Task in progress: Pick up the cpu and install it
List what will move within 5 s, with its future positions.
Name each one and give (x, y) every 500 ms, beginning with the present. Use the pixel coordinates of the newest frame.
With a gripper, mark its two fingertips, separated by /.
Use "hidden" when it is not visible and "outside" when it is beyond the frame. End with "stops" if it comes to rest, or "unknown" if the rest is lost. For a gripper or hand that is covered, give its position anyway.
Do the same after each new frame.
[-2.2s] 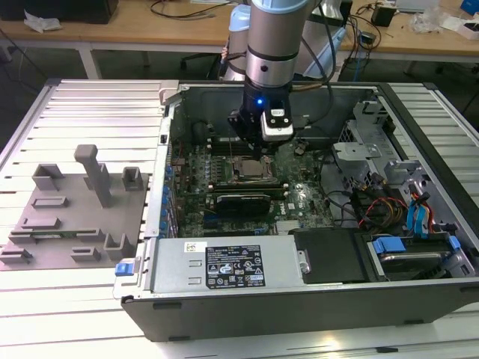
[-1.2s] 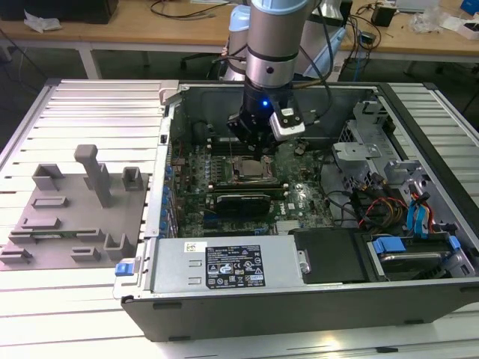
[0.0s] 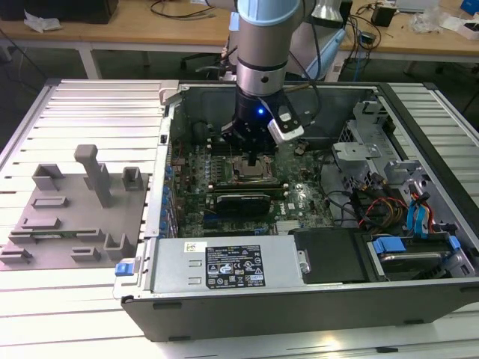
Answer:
gripper: (252, 164)/(252, 164) (243, 166)/(243, 166) (238, 169)/(237, 169) (237, 170)/(237, 170) (237, 170)/(237, 170) (237, 169)/(237, 169) (237, 169)/(237, 169) (237, 169)/(237, 170) (237, 171)/(237, 171) stops

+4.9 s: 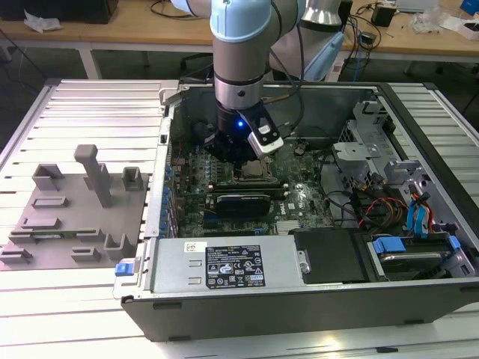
gripper: (237, 174)/(237, 174) (237, 173)/(237, 173) (238, 171)/(237, 172) (238, 164)/(238, 164) (246, 164)/(246, 164) (257, 163)/(257, 163) (258, 163)/(258, 163) (258, 160)/(258, 160) stops

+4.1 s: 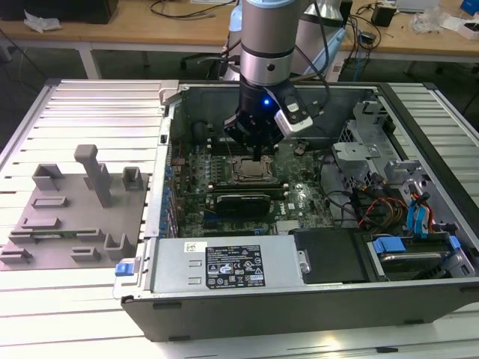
gripper: (256, 159)/(256, 159) (256, 159)/(256, 159) (256, 158)/(256, 158) (256, 158)/(256, 158) (256, 158)/(256, 158) (255, 158)/(255, 158) (255, 158)/(255, 158) (253, 158)/(253, 158) (249, 158)/(249, 158) (238, 158)/(238, 158) (236, 158)/(235, 158)

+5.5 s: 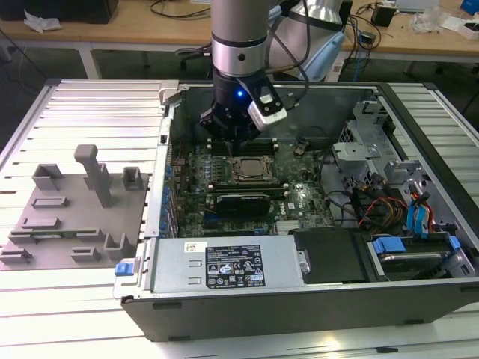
metal socket locking lever: (229, 149) (229, 149) (229, 149) (229, 149) (229, 149) (229, 149) (229, 149) (235, 148) (241, 148) stops
gripper: (236, 155)/(235, 155) (235, 153)/(235, 153) (224, 152)/(224, 152) (221, 147)/(220, 148) (218, 143)/(218, 143) (218, 137)/(217, 137) (220, 136)/(220, 136) (230, 136)/(229, 136) (234, 136)/(234, 136) (236, 138)/(236, 138) (240, 143)/(240, 143)

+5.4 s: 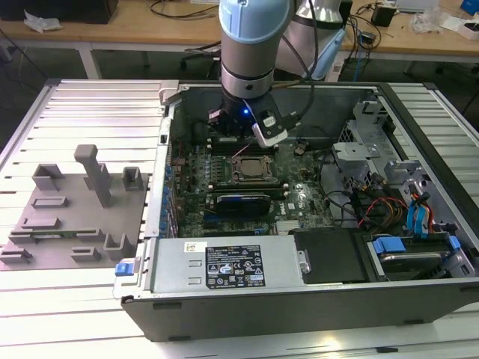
gripper: (241, 145)/(241, 145) (242, 148)/(242, 148) (246, 148)/(246, 148) (248, 152)/(248, 152) stops

